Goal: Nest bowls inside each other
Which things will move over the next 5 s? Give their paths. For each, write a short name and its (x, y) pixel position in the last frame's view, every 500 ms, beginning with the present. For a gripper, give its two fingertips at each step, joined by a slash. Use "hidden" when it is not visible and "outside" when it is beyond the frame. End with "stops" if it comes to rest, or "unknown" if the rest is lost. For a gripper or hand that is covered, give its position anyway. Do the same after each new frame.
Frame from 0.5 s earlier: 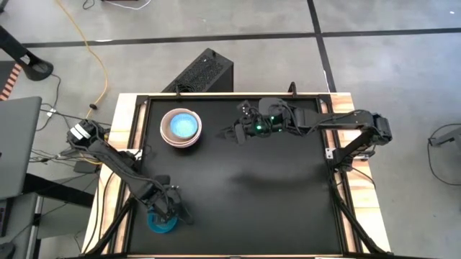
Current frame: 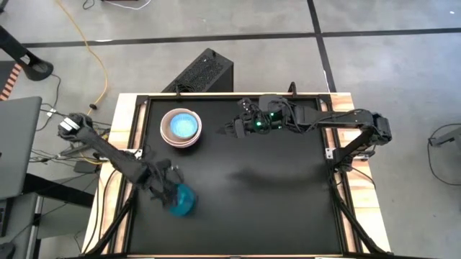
small blue bowl: (181, 200) (183, 162) (184, 124) stops
left gripper: (177, 204)/(174, 206) (179, 164)/(175, 167) (180, 124)/(176, 127) (179, 123)/(176, 126) (179, 122)/(174, 126) (175, 124)/(170, 128) (171, 127)/(167, 131) (179, 120)/(176, 124) (181, 120)/(180, 123) (176, 126)/(176, 128) (174, 129)/(174, 131)
right gripper: (217, 132)/(219, 128) (220, 129)/(222, 124) (223, 125)/(225, 121) (220, 124)/(223, 120) (218, 124)/(220, 119) (218, 123)/(220, 119) (218, 123)/(220, 119) (220, 128)/(223, 123) (237, 135)/(239, 129) (259, 140)/(260, 135) (270, 146)/(270, 144)

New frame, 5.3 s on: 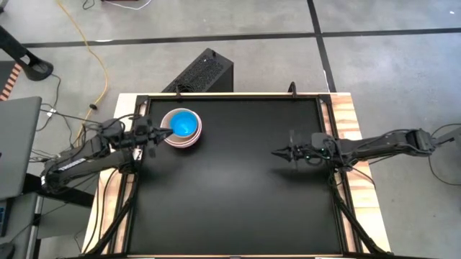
right gripper: (271, 153)/(271, 152) (279, 154)/(286, 152) (282, 152)/(287, 150) (286, 150)/(287, 148) stops

